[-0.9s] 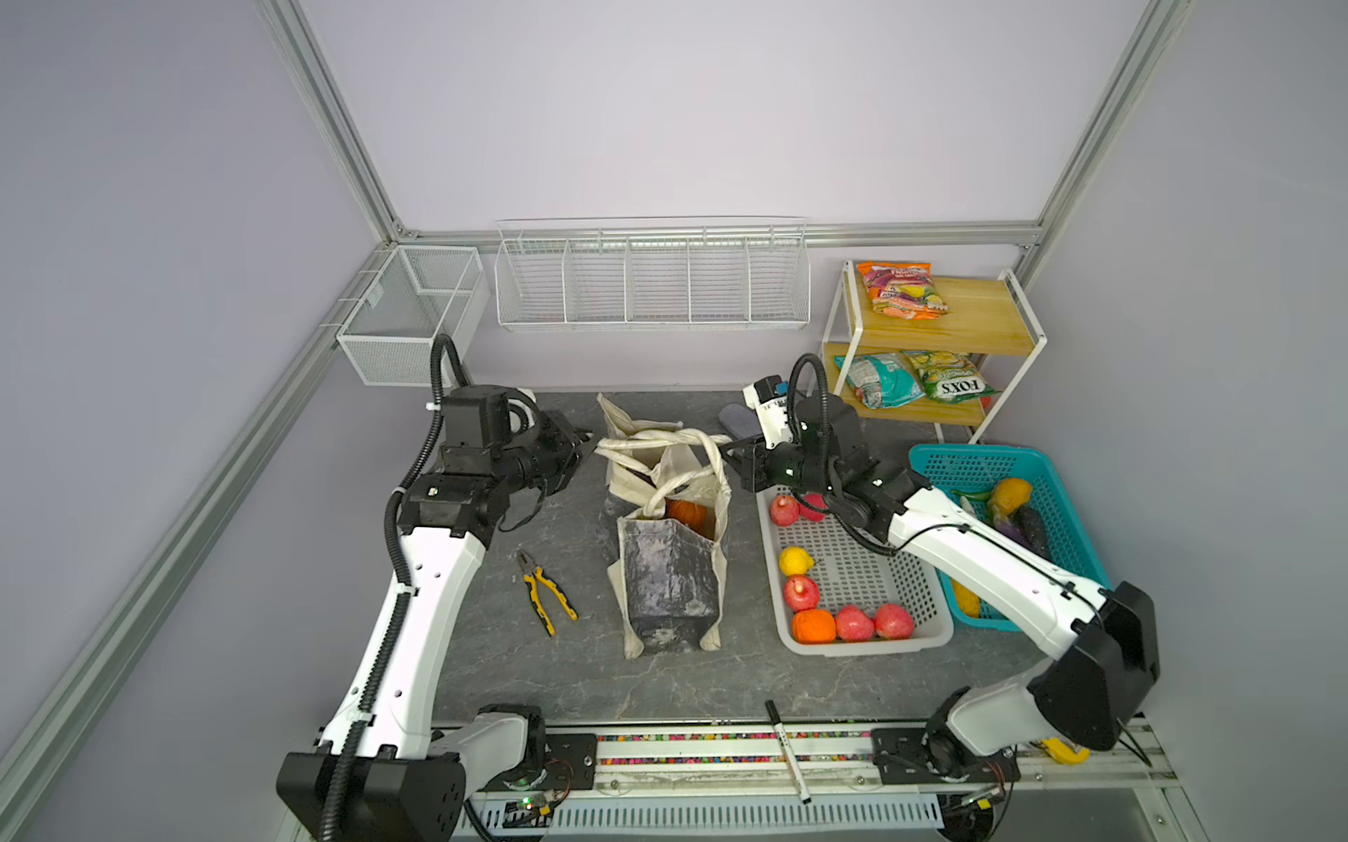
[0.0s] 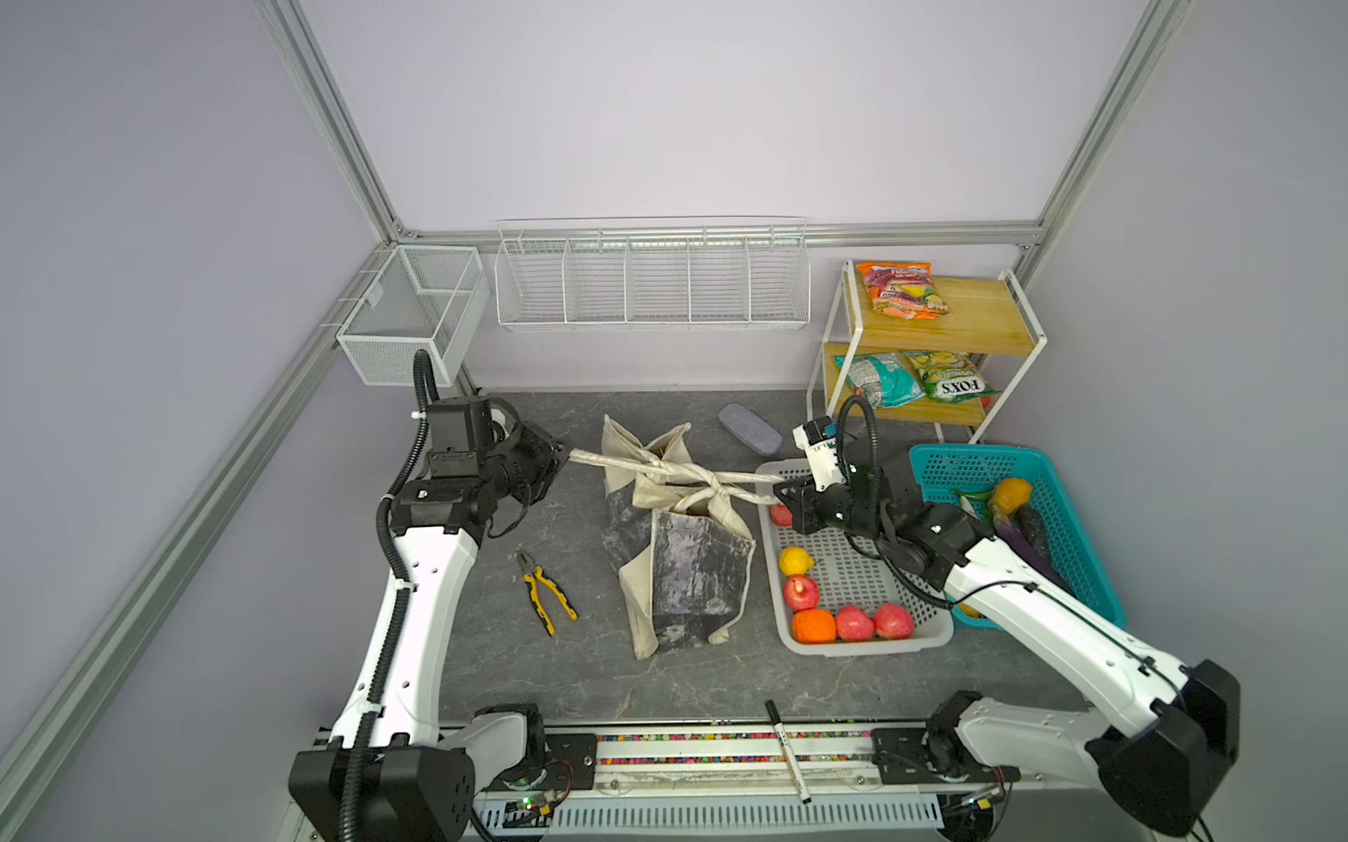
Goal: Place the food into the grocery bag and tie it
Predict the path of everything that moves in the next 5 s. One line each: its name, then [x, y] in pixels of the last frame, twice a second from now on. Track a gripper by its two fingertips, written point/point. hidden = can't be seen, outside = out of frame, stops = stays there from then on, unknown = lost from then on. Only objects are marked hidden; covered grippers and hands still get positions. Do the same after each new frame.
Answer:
robot's right gripper: [779, 488]/[782, 487] [793, 493]/[796, 492] [773, 492]/[775, 490] [752, 487]/[763, 475] [743, 494]/[763, 463] [737, 493]/[750, 458] [727, 480]/[738, 448] [713, 474]/[716, 464] [743, 467]/[745, 465] [760, 497]/[762, 495] [763, 499]/[765, 497]

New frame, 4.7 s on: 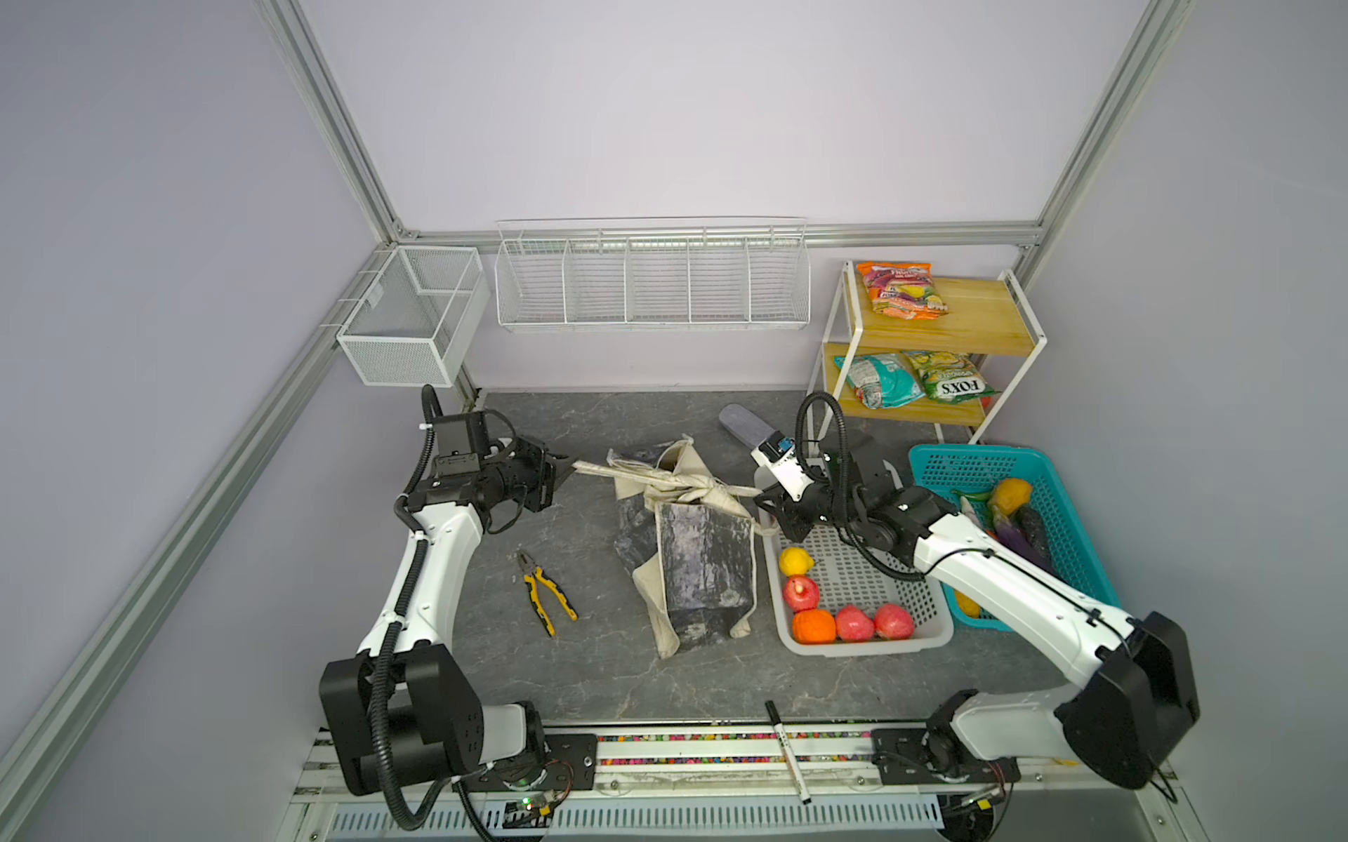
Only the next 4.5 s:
robot's left gripper: [570, 460]/[570, 458] [570, 457]/[570, 455] [565, 436]/[566, 434] [540, 441]/[544, 417] [517, 468]/[534, 422] [487, 485]/[513, 438] [401, 497]/[451, 447] [416, 549]/[467, 506] [459, 548]/[510, 518] [495, 508]/[546, 492]
robot's right gripper: [762, 501]/[764, 498] [760, 498]/[762, 496] [750, 497]/[754, 492] [752, 513]/[762, 497] [768, 494]/[789, 468] [799, 460]/[827, 439] [855, 462]/[906, 454] [904, 490]/[953, 497] [889, 478]/[935, 482] [886, 479]/[932, 481]

